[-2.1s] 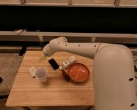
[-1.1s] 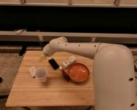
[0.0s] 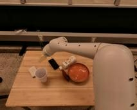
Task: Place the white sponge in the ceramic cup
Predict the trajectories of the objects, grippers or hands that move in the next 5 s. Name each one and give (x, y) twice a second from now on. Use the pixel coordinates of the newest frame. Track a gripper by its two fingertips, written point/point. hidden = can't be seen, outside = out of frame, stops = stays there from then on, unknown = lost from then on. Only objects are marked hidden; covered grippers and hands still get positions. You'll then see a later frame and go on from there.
robot's right gripper: (39, 62)/(43, 49) (39, 62)/(43, 49) (37, 62)/(42, 49) (28, 63)/(30, 50) (26, 69)/(28, 57) (27, 72)/(28, 61) (27, 75)/(28, 64) (29, 76)/(31, 65) (33, 74)/(36, 63) (31, 75)/(35, 65) (29, 76)/(32, 66)

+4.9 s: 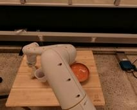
white sponge: (33, 72) (33, 72) (33, 73) (33, 73) (32, 73) (31, 69) (32, 65) (34, 62) (36, 63) (37, 66) (39, 69)
robot's right gripper: (29, 76)/(33, 66) (29, 77)/(32, 67) (30, 75)/(31, 69) (30, 72)/(31, 70) (28, 70)/(29, 67) (27, 66)/(28, 63) (28, 59)/(29, 56) (30, 55)/(32, 52) (33, 57)/(34, 54) (34, 61)/(36, 58) (37, 63)/(38, 60)

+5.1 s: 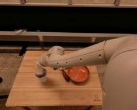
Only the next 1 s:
robot's right gripper: (37, 63)/(39, 60) (38, 66)/(42, 59) (37, 69)/(44, 55)

